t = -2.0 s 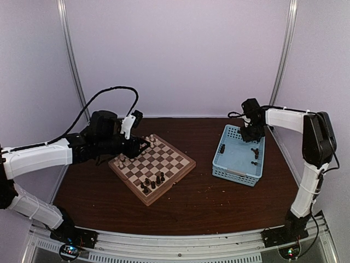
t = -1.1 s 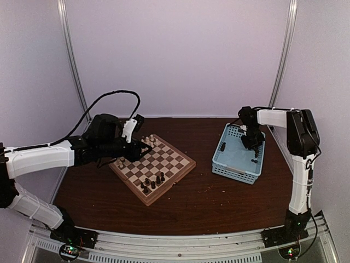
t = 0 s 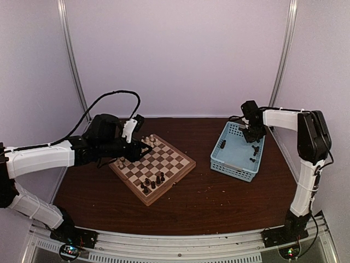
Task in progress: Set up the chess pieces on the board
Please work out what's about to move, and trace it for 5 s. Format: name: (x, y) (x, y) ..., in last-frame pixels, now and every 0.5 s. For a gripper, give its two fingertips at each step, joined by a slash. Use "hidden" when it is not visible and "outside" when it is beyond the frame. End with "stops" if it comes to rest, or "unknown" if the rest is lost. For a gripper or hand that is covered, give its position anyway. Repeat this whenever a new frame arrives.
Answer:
dark chess pawn: (252, 160) (253, 159) (253, 159) (253, 159) (250, 158) (239, 157) (230, 158) (230, 158) (233, 153) hidden hidden
dark chess pawn: (254, 147) hidden (255, 145) (255, 145) (253, 144) (244, 142) (231, 141) (224, 142) (224, 142) (224, 142) hidden
tall dark brown chess piece: (256, 151) (256, 150) (257, 149) (257, 149) (256, 148) (247, 145) (233, 143) (226, 145) (226, 145) (226, 145) hidden
stout dark chess piece: (223, 144) (224, 144) (223, 144) (223, 144) (223, 144) (225, 146) (229, 150) (223, 150) stops
robot's right gripper: (253, 138)/(255, 138) (257, 146)/(257, 146) (246, 148)/(246, 148) (252, 140)/(264, 138) (256, 148)/(265, 149) (263, 139)/(263, 139) (263, 138)/(266, 137) (259, 141)/(267, 141) (234, 140)/(241, 141) (228, 143)/(235, 143) (229, 144)/(234, 145)

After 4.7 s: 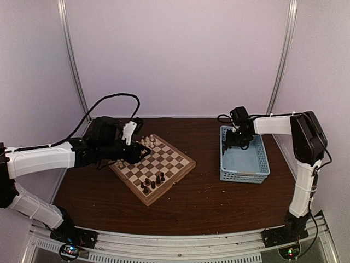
dark chess pawn: hidden hidden hidden (235, 131) (233, 138) (216, 143) (200, 148) (191, 156) (190, 163) (186, 163) (186, 163)
robot's left gripper: (144, 148)/(150, 151) (144, 148)/(149, 151) (143, 148)/(149, 151) (147, 145)/(152, 148) (148, 143)/(154, 146) (150, 142)/(155, 146) (158, 145)/(162, 153) (151, 141)/(156, 150) (148, 140)/(154, 149) (147, 139)/(152, 148) (139, 133)/(153, 148)
robot's right gripper: (229, 143)/(235, 143) (229, 147)/(233, 148) (229, 145)/(232, 145) (237, 135)/(239, 135) (236, 138)/(238, 138) (218, 141)/(219, 141) (198, 147)/(199, 148) (191, 157)/(192, 157) (191, 163)/(194, 162) (185, 162)/(189, 161) (184, 155)/(191, 153)

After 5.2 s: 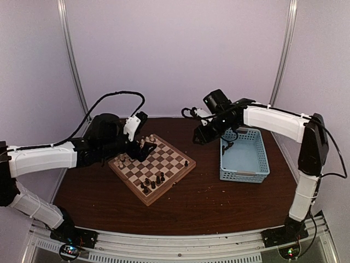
dark chess pawn: (186, 163) (186, 163) (186, 163) (186, 163) (186, 163) (186, 163) (181, 161) (165, 156) (158, 165) (152, 173) (154, 175)
robot's left gripper: (140, 133)/(156, 146) (164, 134)/(177, 144) (176, 152)/(188, 159) (178, 159)/(186, 163) (182, 159)/(189, 162) (185, 162)/(188, 163) (184, 161)/(185, 162) (161, 153)/(162, 153) (152, 167)/(154, 167) (152, 171)/(153, 171) (153, 173)/(155, 173)
robot's right gripper: (194, 142)/(202, 139) (221, 139)/(229, 136) (228, 136)/(237, 134) (232, 133)/(242, 132) (232, 134)/(242, 133) (231, 135)/(241, 134) stops

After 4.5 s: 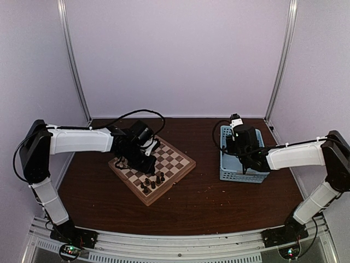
dark chess pawn: hidden hidden hidden hidden hidden (229, 143) (229, 143) (228, 144) (226, 145) (225, 146) (220, 144)
tall dark brown chess piece: hidden hidden hidden hidden hidden (229, 146) (229, 146) (228, 146) (228, 146) (227, 146) (222, 143)
robot's left gripper: (152, 171)/(153, 171) (153, 173)/(155, 174) (151, 172)/(157, 174) (140, 159)/(147, 161) (134, 149)/(142, 152) (133, 147)/(141, 152) (131, 145)/(139, 150) (128, 146)/(136, 152) (131, 147)/(139, 152) (143, 145)/(150, 152) (162, 137)/(168, 145)
robot's right gripper: (230, 136)/(240, 134) (230, 136)/(240, 135) (230, 135)/(240, 134) (230, 136)/(240, 134) (235, 135)/(242, 135) (234, 144)/(238, 145) (231, 138)/(236, 141) (230, 147)/(235, 148) (236, 150)/(239, 150) (229, 147)/(231, 147) (226, 152)/(228, 151)

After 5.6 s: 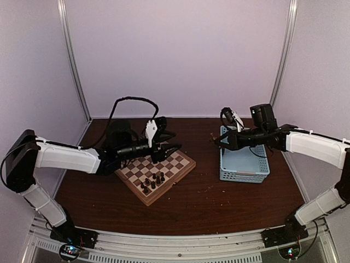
dark chess pawn: (212, 140) (192, 134) (182, 135) (180, 136) (180, 136) (177, 138) (171, 139) (166, 146) (162, 163) (161, 168) (160, 170)
tall dark brown chess piece: (214, 139) (197, 131) (187, 133) (185, 133) (185, 134) (185, 134) (209, 135) (229, 135) (237, 134) stops
robot's left gripper: (176, 135)/(181, 146) (175, 132)/(182, 147) (174, 131)/(180, 144) (176, 134)/(180, 143) (177, 136)/(179, 141) (175, 140)/(176, 142) (165, 132)/(166, 133) (163, 150)/(164, 152) (159, 163)/(160, 164) (158, 169)/(159, 170) (156, 169)/(157, 170)
robot's right gripper: (215, 142)/(216, 142) (197, 136)/(198, 136) (187, 139)/(188, 138) (186, 139)/(187, 139) (186, 139)/(186, 139) (187, 139)/(188, 139) (211, 130)/(213, 130) (230, 141)/(232, 141) (237, 138)/(240, 138) stops

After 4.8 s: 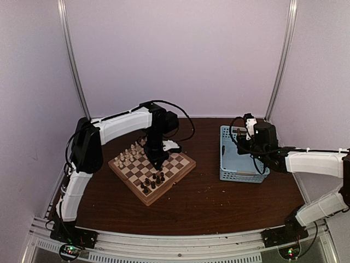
tall dark brown chess piece: (238, 134) (238, 134) (238, 135) (238, 135) (238, 135) (235, 136) (224, 136) (207, 136) (197, 139) (188, 141) (188, 142)
robot's left gripper: (157, 169)/(158, 170) (155, 170)/(156, 171) (154, 172)/(155, 173) (155, 171)/(156, 174) (155, 170)/(158, 173) (154, 154)/(157, 157) (146, 129)/(150, 131) (156, 121)/(169, 124) (179, 130)/(184, 129) (183, 133)/(187, 131) (185, 138)/(190, 136)
robot's right gripper: (238, 138)/(240, 137) (238, 138)/(240, 138) (238, 139)/(240, 139) (237, 140)/(240, 139) (237, 139)/(239, 139) (235, 139)/(238, 138) (224, 139)/(226, 138) (203, 138)/(205, 137) (190, 147)/(192, 145) stops

